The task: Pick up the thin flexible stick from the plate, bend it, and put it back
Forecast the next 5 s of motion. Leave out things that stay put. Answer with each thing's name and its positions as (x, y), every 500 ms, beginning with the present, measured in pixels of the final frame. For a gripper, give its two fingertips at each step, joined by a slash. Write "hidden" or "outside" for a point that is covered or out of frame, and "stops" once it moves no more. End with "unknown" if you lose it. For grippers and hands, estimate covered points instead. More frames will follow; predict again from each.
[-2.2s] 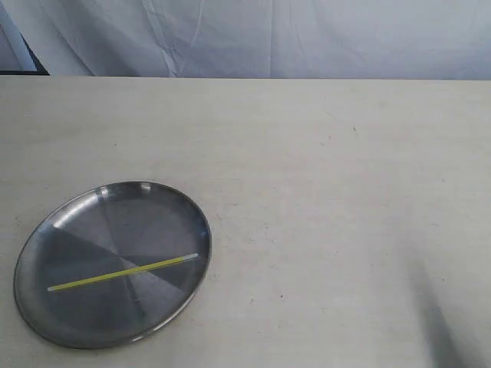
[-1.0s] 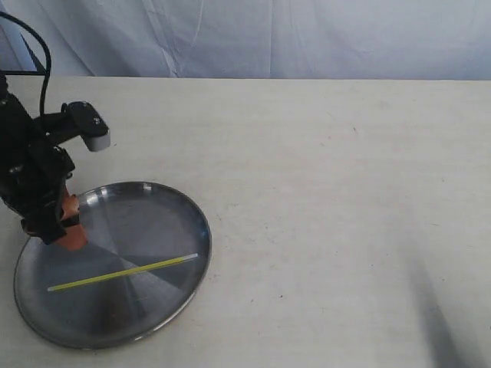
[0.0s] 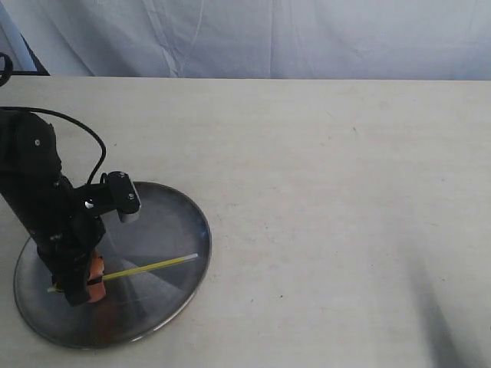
thin yellow glow stick: (123, 272) (123, 270) (118, 264) (124, 251) (153, 206) (188, 161) (204, 145) (210, 139) (211, 141) (213, 137) (216, 127)
robot's left gripper: (95, 274)/(101, 306) (94, 281)/(97, 296) (95, 285)/(96, 288) (95, 273)/(95, 275) (134, 230)/(136, 232) (170, 196)/(171, 199) (177, 197)/(178, 200) (190, 183)/(190, 185) (190, 188)/(191, 190) (185, 186)/(191, 208) (187, 202)/(188, 205)
robot's right gripper: outside outside outside outside outside outside (382, 64)/(382, 97) (216, 81)/(243, 99) (224, 90)/(227, 92) (225, 90)/(227, 91) (223, 84)/(225, 86)

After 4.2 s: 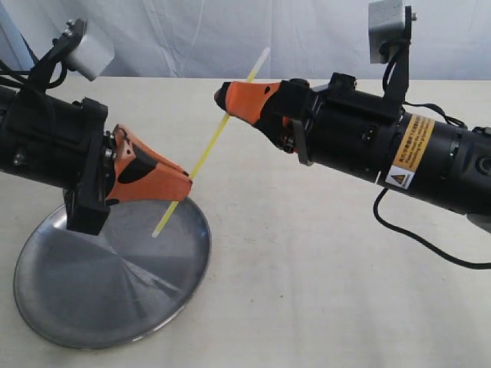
thin yellow glow stick: (212, 143) (214, 133) (217, 123) (224, 116) (235, 122) (235, 130) (234, 138) (230, 143) (228, 142) stops
robot's left gripper: (190, 189)/(191, 191) (178, 187)/(189, 214) (194, 204)/(194, 206) (204, 187)/(204, 191) (211, 181)/(211, 185) (217, 172)/(217, 176) (225, 160)/(225, 163) (226, 157)/(226, 160) (226, 139)/(226, 142) (224, 131)/(224, 131) (224, 130)/(224, 130)
robot's right gripper: (224, 90)/(227, 92) (225, 88)/(227, 90) (224, 77)/(226, 78) (233, 63)/(235, 64) (247, 81)/(250, 82) (247, 89)/(250, 89) (239, 109)/(242, 108) (234, 124)/(236, 122) (228, 145)/(231, 143) (223, 154)/(226, 152) (220, 157)/(223, 154)

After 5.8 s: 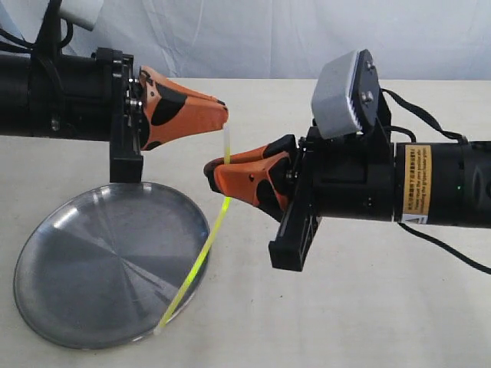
thin yellow glow stick: (213, 233) (245, 205) (241, 181) (237, 172) (236, 164) (236, 168) (233, 169) (230, 163) (228, 161) stops
robot's left gripper: (229, 117)/(229, 117) (220, 138)/(220, 138) (194, 189)/(210, 206) (219, 222)/(225, 232) (226, 213)/(227, 215) (234, 203)/(234, 204) (233, 190)/(234, 192) (230, 176)/(230, 177) (225, 166)/(226, 167) stops
robot's right gripper: (209, 172)/(211, 168) (246, 153)/(249, 151) (244, 133)/(246, 131) (240, 105)/(242, 103) (249, 121)/(252, 119) (247, 133)/(250, 131) (242, 151)/(245, 149) (242, 158)/(244, 156) (238, 162)/(241, 160) (233, 167)/(236, 165) (232, 177)/(234, 174)

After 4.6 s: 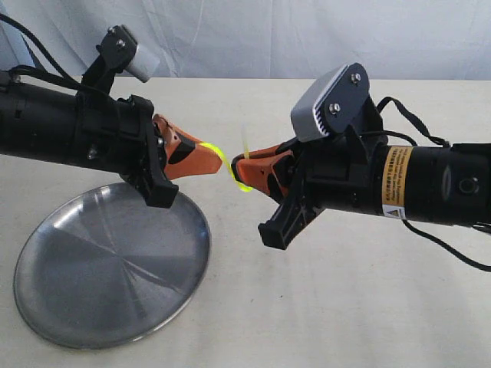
thin yellow glow stick: (225, 159) (225, 163) (224, 165) (212, 192) (174, 192) (152, 210) (136, 233) (121, 255) stops
robot's left gripper: (224, 163)/(225, 164) (223, 166)/(224, 167) (223, 167)/(224, 168) (184, 199)/(196, 207) (99, 211)/(123, 220) (15, 173)/(15, 173) outside outside stops
robot's right gripper: (232, 169)/(234, 166) (232, 179)/(234, 176) (229, 185)/(231, 182) (233, 171)/(235, 168) (206, 150)/(208, 149) (138, 203)/(145, 201) (253, 99)/(255, 98) (345, 132)/(345, 132) (347, 127)/(347, 127) (471, 120)/(471, 120) (471, 205)/(471, 205)

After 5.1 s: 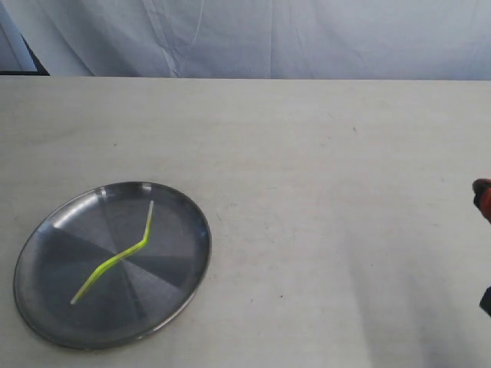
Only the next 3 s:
robot's right gripper: (481, 194)/(481, 194) outside outside stops

